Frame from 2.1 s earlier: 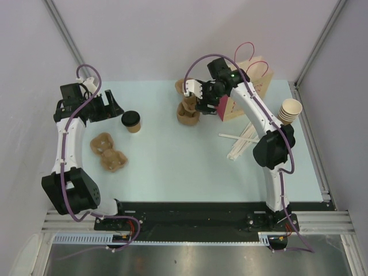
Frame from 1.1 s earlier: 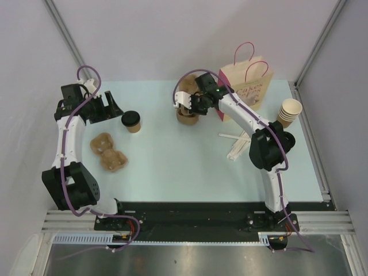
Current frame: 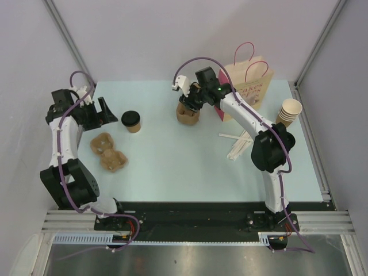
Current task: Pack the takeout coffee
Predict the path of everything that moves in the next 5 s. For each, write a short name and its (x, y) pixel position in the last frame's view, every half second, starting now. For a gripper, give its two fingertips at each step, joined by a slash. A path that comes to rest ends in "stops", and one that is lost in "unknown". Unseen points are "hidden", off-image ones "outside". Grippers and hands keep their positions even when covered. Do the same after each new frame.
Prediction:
paper bag with pink sides: (245, 90) (245, 90) (245, 90) (245, 90) (245, 90) (245, 90) (235, 99) (202, 130) (205, 152) stops
robot's left gripper: (101, 125)/(117, 120) (99, 137)/(104, 135) (104, 142)/(108, 141) (104, 147)/(117, 144) (94, 126)/(112, 124) (95, 121)/(113, 119) (100, 114)/(118, 113) (99, 109)/(118, 108) (101, 115)/(120, 115) (103, 119)/(121, 119) (103, 116)/(121, 116)
robot's right gripper: (187, 108)/(189, 102) (181, 111)/(189, 95) (186, 102)/(196, 88) (200, 91)/(213, 78) (221, 73)/(238, 61) (214, 86)/(228, 75) (224, 84)/(224, 84) (200, 111)/(200, 111) (191, 155)/(191, 155) (186, 151)/(187, 123) (218, 100)/(230, 83)

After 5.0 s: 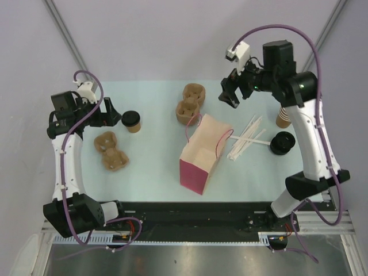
brown pulp cup carrier: (111, 151) (111, 151) (111, 151) (111, 151) (111, 151) (111, 151) (112, 148) (113, 143) (117, 132) (139, 82) (181, 92)
robot's left gripper: (103, 116)/(121, 116) (102, 126)/(118, 125) (89, 129)/(103, 129) (85, 129)/(93, 130) (89, 135)/(97, 137) (94, 137)/(100, 140) (98, 137)/(101, 139) (100, 139)/(100, 139) (97, 115)/(97, 115) (111, 56)/(111, 56) (161, 64)/(161, 64)
robot's right gripper: (219, 98)/(232, 80) (217, 121)/(222, 110) (216, 122)/(216, 122) (211, 118)/(211, 118) (209, 116)/(209, 116) (208, 116)/(208, 116) (208, 116)/(208, 116) (208, 116)/(208, 116) (209, 116)/(209, 116) (205, 117)/(205, 117) (203, 116)/(203, 116)

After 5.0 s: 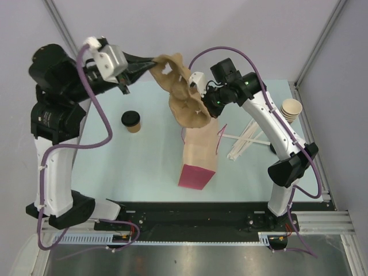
paper bag with pink sides: (199, 150) (197, 150) (195, 148) (193, 148) (191, 148) (190, 148) (189, 148) (188, 149) (185, 150) (182, 151) (179, 152)
brown pulp cup carrier: (181, 91) (190, 122) (195, 126) (193, 136) (189, 148) (189, 152) (189, 153) (189, 153) (187, 153) (186, 154) (184, 155)
robot's left gripper: (157, 60)/(157, 60) (180, 95)/(180, 95) (187, 101)/(187, 101) (188, 112)/(188, 112) (188, 127)/(188, 127) (191, 132)/(191, 132) (189, 134)/(189, 134) (190, 133)/(190, 133) (191, 123)/(191, 133) (183, 109)/(187, 134) (180, 113)/(184, 137)
robot's right gripper: (203, 116)/(203, 116) (200, 117)/(200, 117) (200, 115)/(200, 115) (200, 115)/(200, 115) (198, 115)/(198, 115) (196, 117)/(196, 117) (194, 118)/(194, 118) (194, 119)/(194, 119) (194, 118)/(194, 118) (198, 115)/(198, 115) (198, 115)/(198, 115)

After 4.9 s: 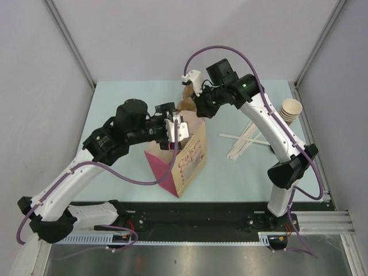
paper bag with pink sides: (179, 154) (179, 147) (181, 147) (182, 147) stops
robot's left gripper: (179, 111)/(184, 136) (181, 116)/(185, 139) (179, 117)/(185, 137) (176, 114)/(186, 134) (176, 113)/(187, 133) (170, 112)/(184, 130) (169, 104)/(185, 121) (140, 64)/(163, 77) (116, 108)/(134, 107) (118, 115)/(134, 114) (120, 118)/(136, 116)

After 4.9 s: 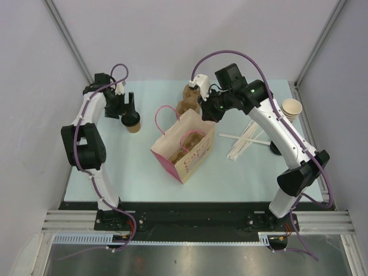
coffee cup with black lid: (132, 121) (132, 122) (132, 122) (133, 122) (133, 122) (133, 122) (133, 122) (133, 122) (133, 122) (132, 122) (131, 103)
robot's left gripper: (120, 118)/(136, 116) (123, 118)/(139, 116) (123, 117)/(139, 115) (121, 117)/(137, 115) (121, 116)/(138, 114) (124, 116)/(140, 115) (123, 118)/(139, 117) (124, 119)/(140, 118) (126, 120)/(140, 119) (124, 120)/(139, 119) (119, 96)/(135, 98)

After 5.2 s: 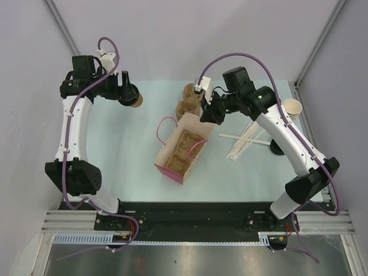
paper bag with pink sides: (185, 148) (187, 147) (185, 146) (184, 146) (183, 149) (182, 154) (182, 155) (182, 155) (179, 153) (175, 151) (174, 150)
brown pulp cup carrier: (184, 154) (183, 153) (184, 153) (185, 153) (185, 155) (185, 159) (183, 160) (183, 160) (181, 157) (178, 151) (177, 148)
coffee cup with black lid: (131, 96) (158, 82) (173, 108) (182, 128) (183, 139) (179, 145) (176, 148) (174, 152) (169, 154) (166, 154) (165, 153)
robot's left gripper: (120, 93)/(136, 95) (144, 72)/(158, 86) (166, 97)/(173, 120) (174, 117)/(181, 134) (177, 126)/(185, 142) (173, 131)/(182, 146) (172, 137)/(178, 153) (172, 139)/(177, 157) (167, 141)/(173, 159) (163, 142)/(170, 161) (160, 139)/(168, 157)
robot's right gripper: (200, 120)/(200, 120) (199, 119)/(199, 119) (199, 116)/(199, 116) (200, 117)/(200, 117) (202, 121)/(202, 121) (207, 138)/(208, 137) (204, 136)/(212, 123) (192, 134)/(198, 120) (193, 123)/(193, 123) (194, 131)/(194, 131) (192, 135)/(192, 135)

